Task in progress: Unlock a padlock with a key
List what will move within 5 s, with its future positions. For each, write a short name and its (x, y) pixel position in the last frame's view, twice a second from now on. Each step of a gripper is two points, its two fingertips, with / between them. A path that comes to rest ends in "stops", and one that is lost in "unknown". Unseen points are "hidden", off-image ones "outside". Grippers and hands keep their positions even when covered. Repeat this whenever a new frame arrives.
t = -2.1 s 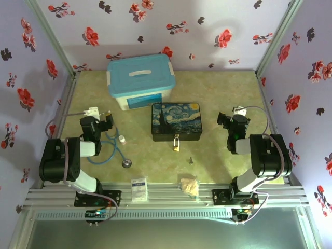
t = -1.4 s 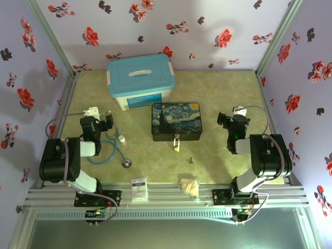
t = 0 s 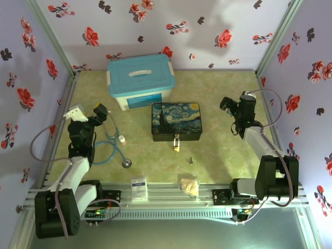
robot's left gripper: (84, 109)/(99, 102) (126, 122)/(140, 119) (154, 144)/(170, 145) (163, 148)/(179, 149) (163, 148)/(178, 148) (164, 148)/(179, 148) (168, 150)/(182, 147) (177, 155)/(187, 149) (173, 153)/(180, 147) (176, 151)/(178, 149) (176, 151)/(176, 151)
robot's right gripper: (228, 100)/(244, 108) (203, 125)/(218, 128) (193, 155)/(203, 155) (189, 159)/(195, 159) (189, 160)/(194, 160) (192, 160)/(192, 160) (194, 159)/(195, 159) (192, 159)/(192, 159) (181, 158)/(181, 158) (176, 158)/(176, 157) (174, 158)/(178, 155)

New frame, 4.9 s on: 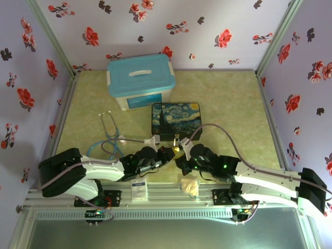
small metal key: hidden hidden (161, 142) (161, 138) (161, 137) hidden hidden (196, 147) (196, 148) (195, 150) (189, 153)
robot's left gripper: (176, 151)/(176, 151) (166, 141)/(166, 141) (161, 131)/(161, 131) (162, 128)/(162, 128) (163, 128)/(163, 128) (157, 131)/(160, 130) (159, 141)/(168, 139) (174, 143)/(181, 143) (176, 147)/(181, 147) (179, 147)/(181, 147) (182, 143)/(184, 143)
robot's right gripper: (175, 157)/(175, 157) (172, 146)/(183, 142) (164, 141)/(167, 139) (162, 139)/(163, 137) (161, 136)/(161, 136) (164, 137)/(164, 137) (184, 144)/(184, 144) (196, 148)/(196, 148) (197, 149)/(197, 149) (196, 152)/(196, 152) (188, 154)/(188, 154)

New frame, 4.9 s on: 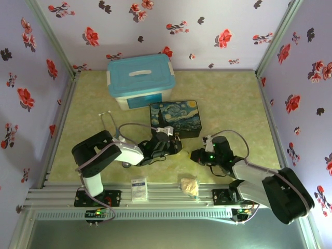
small metal key: (189, 153) (188, 151) (187, 149) (185, 149) (182, 149) (182, 147) (183, 145) (183, 144) (184, 142) (183, 140) (182, 139)
brass padlock: (178, 142) (178, 141) (178, 141) (178, 140) (178, 139) (178, 138) (179, 136) (179, 134) (180, 133) stops
Starry Night tin box: (175, 120) (175, 119) (174, 119) (174, 118) (174, 117) (174, 117) (175, 116) (175, 116) (175, 115) (174, 114) (173, 113)
robot's left gripper: (182, 144)/(183, 144) (183, 140)/(184, 140) (182, 142)/(183, 142) (181, 142)/(182, 142) (181, 141)/(183, 140) (181, 140)/(183, 139) (182, 138)/(183, 137) (183, 136)/(184, 135) stops
robot's right gripper: (189, 155)/(190, 155) (185, 149)/(185, 149) (186, 148)/(186, 148) (186, 151)/(186, 151) (182, 149)/(182, 149) (183, 147)/(183, 148) (183, 146)/(183, 146) (184, 143)/(184, 143) stops

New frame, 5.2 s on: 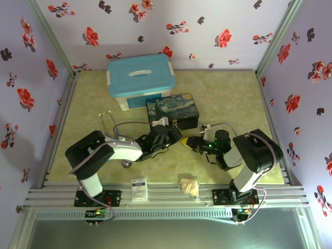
small metal key: (182, 139) (184, 138) (185, 138) (187, 137) stops
Starry Night tin box: (172, 113) (173, 113) (175, 113) (176, 113) (176, 113) (176, 113) (176, 112) (179, 113) stops
robot's left gripper: (182, 133)/(183, 133) (183, 131)/(184, 130) (183, 132)/(184, 131) (184, 133)/(185, 132) (184, 133)/(185, 132) (183, 133)/(184, 132) (185, 130)/(185, 129) (187, 130)/(188, 129) stops
robot's right gripper: (183, 140)/(183, 140) (184, 137)/(184, 137) (186, 138)/(186, 138) (189, 137)/(189, 137) (189, 137)/(189, 137) (187, 137)/(187, 137) (188, 134)/(188, 134) (189, 132)/(189, 132) (189, 132)/(190, 133) (190, 135)/(190, 136) (190, 134)/(190, 135)

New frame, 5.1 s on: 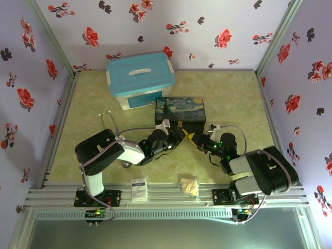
small metal key: (188, 135) (184, 143) (183, 144) hidden hidden hidden (178, 148) hidden hidden hidden hidden
brass padlock: (184, 131) (179, 137) (178, 138) (178, 138) (177, 139) (175, 139) (174, 140) hidden hidden hidden hidden
robot's left gripper: (187, 134)/(188, 133) (183, 140)/(183, 139) (182, 141)/(183, 140) (182, 141)/(183, 140) (181, 140)/(182, 139) (180, 142)/(181, 141) (177, 142)/(178, 142) (175, 143)/(178, 143) (173, 144)/(177, 144) (174, 146)/(177, 146) (172, 149)/(177, 150)
robot's right gripper: (190, 135)/(190, 136) (191, 146)/(195, 147) (186, 149)/(191, 147) (182, 146)/(185, 144) (182, 144)/(183, 144) (182, 145)/(186, 144) (188, 142)/(195, 142) stops

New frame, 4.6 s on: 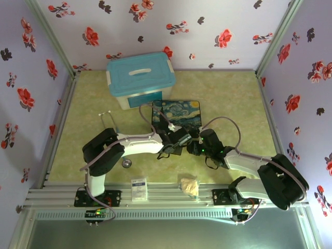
robot's left gripper: (173, 146)/(177, 146) (173, 149)/(177, 150) (176, 148)/(179, 148) (172, 146)/(178, 147) (174, 146)/(180, 147) (176, 149)/(180, 149) (169, 147)/(173, 148) (172, 149)/(176, 151) (171, 144)/(181, 149) (154, 131)/(172, 134) (148, 126)/(166, 128)
robot's right gripper: (189, 144)/(196, 143) (189, 144)/(197, 144) (190, 145)/(197, 144) (190, 143)/(197, 143) (190, 143)/(197, 143) (190, 143)/(197, 143) (190, 143)/(197, 143) (193, 142)/(200, 143) (192, 141)/(203, 142) (181, 145)/(193, 144) (173, 145)/(183, 144)

